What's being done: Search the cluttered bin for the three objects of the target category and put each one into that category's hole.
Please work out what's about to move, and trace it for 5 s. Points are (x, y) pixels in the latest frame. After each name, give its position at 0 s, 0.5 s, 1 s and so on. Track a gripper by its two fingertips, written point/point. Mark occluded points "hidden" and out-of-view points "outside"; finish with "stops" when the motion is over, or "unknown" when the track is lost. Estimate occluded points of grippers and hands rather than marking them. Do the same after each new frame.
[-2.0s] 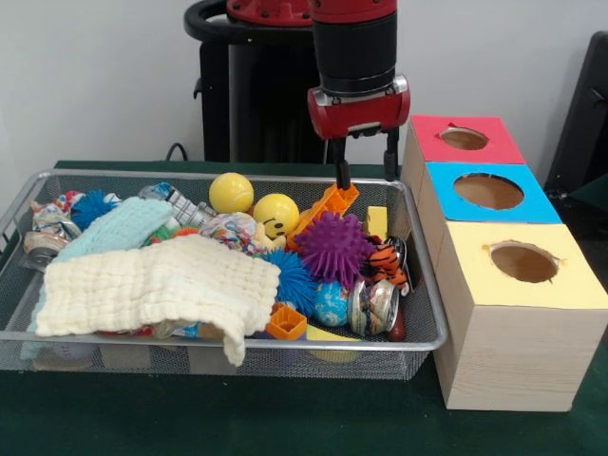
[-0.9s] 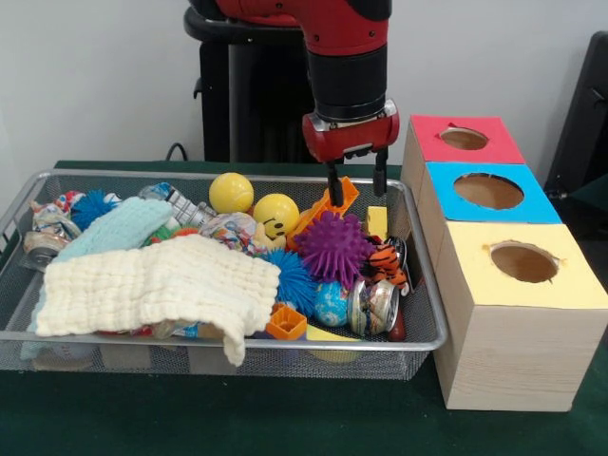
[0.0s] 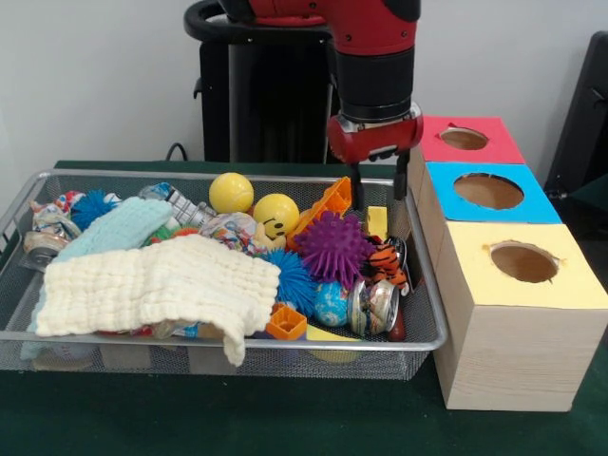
gripper: (390, 196)/(361, 205) (402, 208)/(373, 216) (386, 223)/(357, 230) (381, 225)/(352, 232) (379, 226)/(349, 232) (372, 226)/(343, 232) (376, 224)/(347, 230) (368, 227)/(338, 233) (374, 227)/(344, 233) (397, 233)/(369, 242) (400, 243)/(373, 253)

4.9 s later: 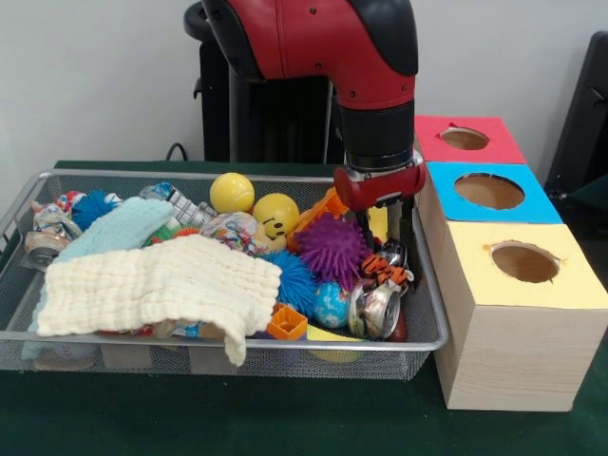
striped tiger plush toy: (386, 272) (387, 275) (387, 279) (387, 285) (387, 286) (387, 286) (385, 286) (381, 287) stops
gripper: (399, 240)/(372, 250) (401, 249)/(375, 259) (401, 249)/(376, 260) (409, 257)/(379, 264) (403, 262)/(368, 266) (395, 263)/(360, 266) (356, 262)/(320, 260) (297, 259)/(270, 251) (295, 252)/(271, 238) (343, 243)/(318, 227) (338, 245)/(312, 226)

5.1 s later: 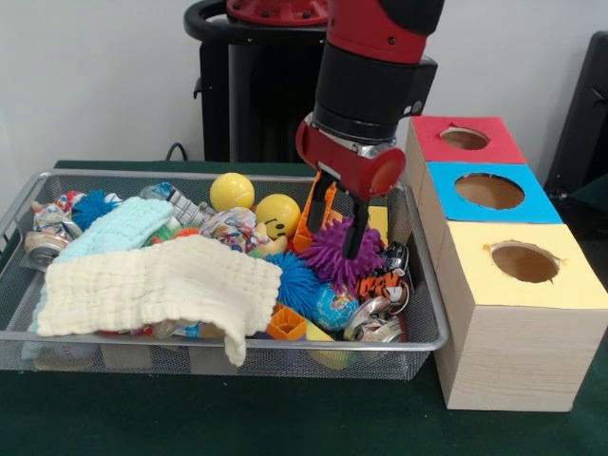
gripper: (337, 246)/(310, 227) (332, 252)/(305, 232) (308, 299)/(286, 280) (326, 320)/(307, 301) (385, 298)/(361, 280) (429, 265)/(406, 246) (392, 274)/(372, 253) (376, 278)/(357, 256) (358, 274)/(341, 253) (351, 272)/(335, 250) (352, 272)/(335, 250)

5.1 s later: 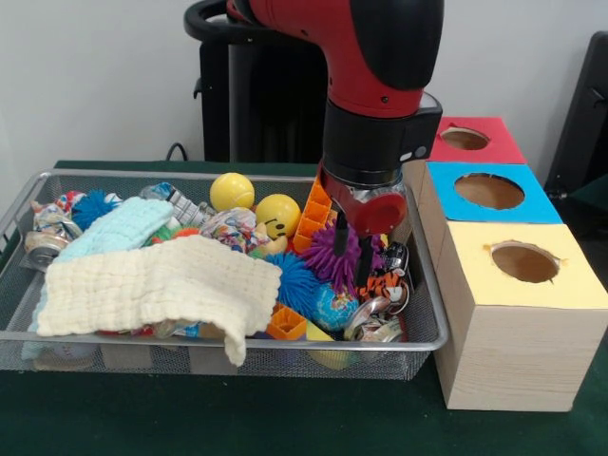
purple spiky ball toy: (342, 254) (342, 254) (343, 253) (343, 253) (344, 254) (345, 256) (346, 256) (346, 258) (351, 259) (356, 259) (356, 259)
gripper: (352, 273)/(335, 251) (351, 273)/(334, 251) (359, 257)/(343, 236) (362, 247)/(346, 226) (361, 245)/(346, 224) (372, 252)/(362, 231) (367, 257)/(360, 235) (363, 260)/(356, 239) (377, 270)/(370, 249) (391, 278)/(383, 257) (393, 279)/(385, 258)

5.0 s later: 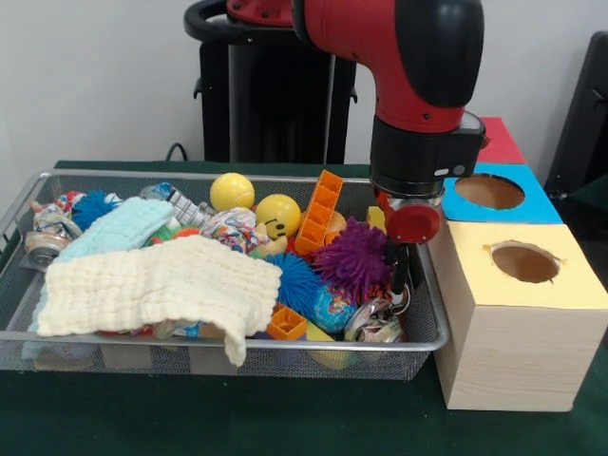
purple spiky ball toy: (356, 259) (351, 259) (347, 259) (347, 259) (344, 257) (338, 254) (336, 254) (337, 254) (337, 254) (336, 253) (333, 239)
gripper: (392, 279)/(385, 258) (383, 281)/(377, 260) (375, 280)/(370, 259) (376, 281)/(371, 259) (376, 278)/(369, 257) (357, 265)/(348, 244) (342, 254)/(332, 233) (330, 241)/(328, 238) (327, 239)/(327, 239) (330, 238)/(330, 238) (336, 209)/(336, 209)

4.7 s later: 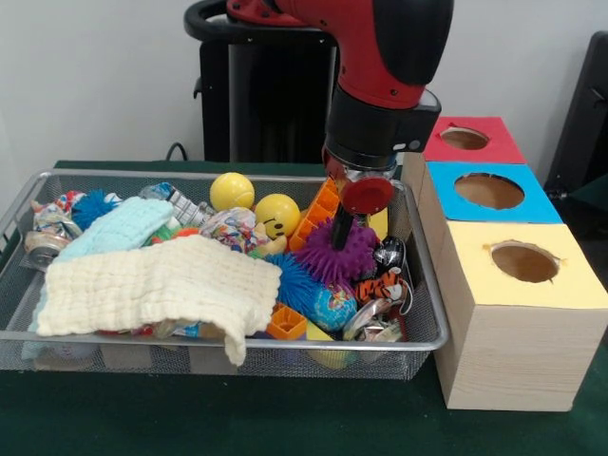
purple spiky ball toy: (336, 253) (331, 230) (277, 193) (236, 195) (163, 201) (143, 226) (157, 218) stops
gripper: (332, 234)/(332, 234) (330, 194)/(330, 194) (280, 150)/(280, 150) (233, 146)/(233, 146) (162, 151)/(162, 151) (135, 157)/(128, 137) (136, 158)/(128, 136) (176, 188)/(166, 168) (231, 221)/(221, 201) (272, 236)/(260, 216) (298, 243)/(285, 224)

